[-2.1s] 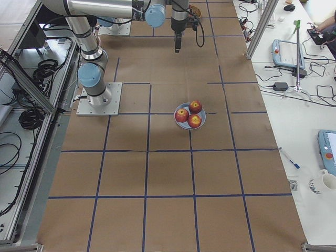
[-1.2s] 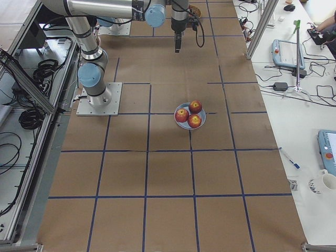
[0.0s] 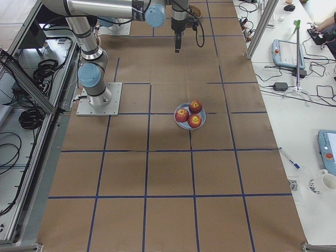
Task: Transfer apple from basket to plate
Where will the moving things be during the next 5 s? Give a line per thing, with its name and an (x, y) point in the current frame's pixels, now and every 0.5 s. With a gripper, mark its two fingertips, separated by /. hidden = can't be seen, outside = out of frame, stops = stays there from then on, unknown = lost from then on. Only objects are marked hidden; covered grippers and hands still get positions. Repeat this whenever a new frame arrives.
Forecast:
robot's left gripper: outside outside/(177, 2) (184, 3)/(181, 9) (188, 8)/(186, 14) (189, 9)/(189, 15) (188, 14)/(188, 20) (188, 16)/(189, 21) (190, 16)/(191, 20) (191, 18)/(192, 22) (187, 32)/(188, 37) (189, 41)/(189, 46)

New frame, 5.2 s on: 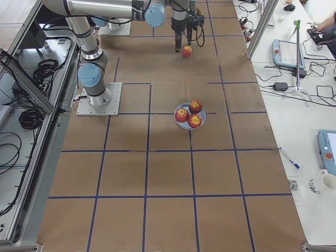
red-yellow apple: (186, 51) (186, 51) (186, 51) (186, 51) (186, 51) (186, 51) (186, 51) (186, 51) (187, 52) (190, 53) (192, 57)
robot's left gripper: (190, 40)/(190, 45) (190, 38)/(190, 45) (190, 36)/(190, 43) (190, 17)/(190, 24) (186, 2)/(186, 9) outside/(183, 1) outside outside outside stops
robot's right gripper: (177, 42)/(177, 52) (178, 41)/(178, 52) (178, 40)/(178, 51) (182, 40)/(182, 50) (186, 36)/(185, 46) (190, 36)/(189, 45) (189, 45)/(189, 52) (187, 49)/(187, 57) (187, 52)/(187, 57) (191, 48)/(190, 53) (194, 55)/(195, 61)

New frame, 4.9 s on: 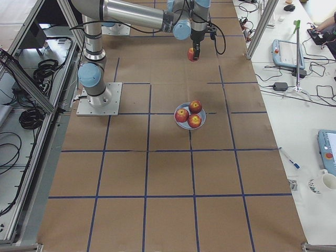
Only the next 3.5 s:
red-yellow apple: (193, 54) (189, 73) (188, 91) (188, 105) (190, 106) stops
robot's right gripper: (194, 53)/(195, 58) (191, 73)/(192, 80) (188, 95)/(189, 102) (189, 105)/(191, 113) (190, 107)/(191, 115) (191, 104)/(193, 115) (197, 96)/(200, 109) (193, 71)/(196, 83)

